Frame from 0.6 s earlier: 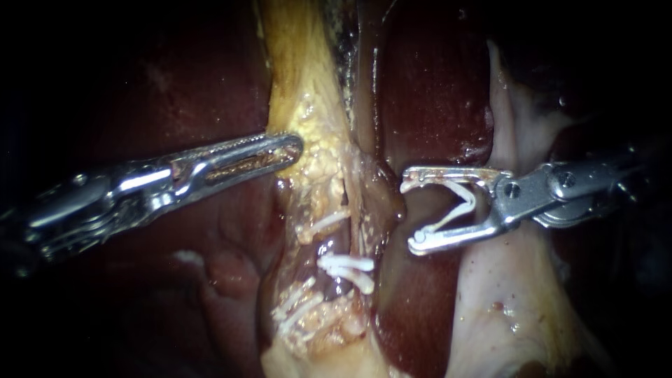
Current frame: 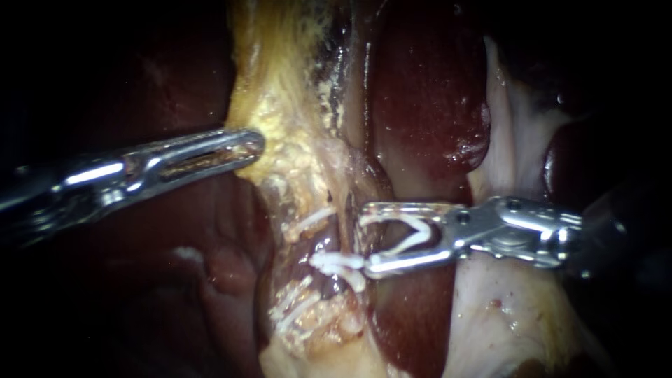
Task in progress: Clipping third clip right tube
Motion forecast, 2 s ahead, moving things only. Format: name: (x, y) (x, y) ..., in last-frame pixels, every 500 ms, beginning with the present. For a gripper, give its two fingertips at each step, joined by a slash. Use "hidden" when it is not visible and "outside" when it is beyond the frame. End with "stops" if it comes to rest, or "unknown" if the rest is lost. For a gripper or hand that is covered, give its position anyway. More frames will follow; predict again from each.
white surgical clip: (398, 234) (359, 235) (343, 249) (328, 242) (316, 212)
yellowish gallbladder tissue: (294, 101) (284, 101) (278, 100) stops
left gripper: (262, 138)/(259, 149) (239, 138)/(236, 151) (226, 135)/(223, 147) stops
right gripper: (360, 211)/(364, 269) (330, 216)/(322, 262) (312, 234)/(312, 276) (291, 231)/(303, 266) (279, 206)/(287, 227)

